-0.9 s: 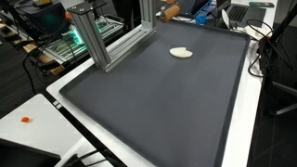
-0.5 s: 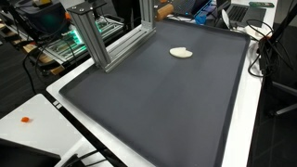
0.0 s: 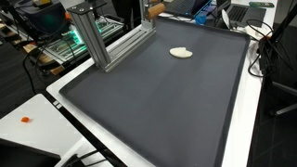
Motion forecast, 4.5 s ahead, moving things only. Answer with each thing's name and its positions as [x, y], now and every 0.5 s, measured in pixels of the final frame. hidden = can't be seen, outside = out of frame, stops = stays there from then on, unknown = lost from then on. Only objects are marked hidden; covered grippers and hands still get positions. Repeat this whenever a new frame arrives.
wooden dough roller: [155, 9] [149, 8] [145, 6] [142, 7] [139, 9] [138, 11] stops

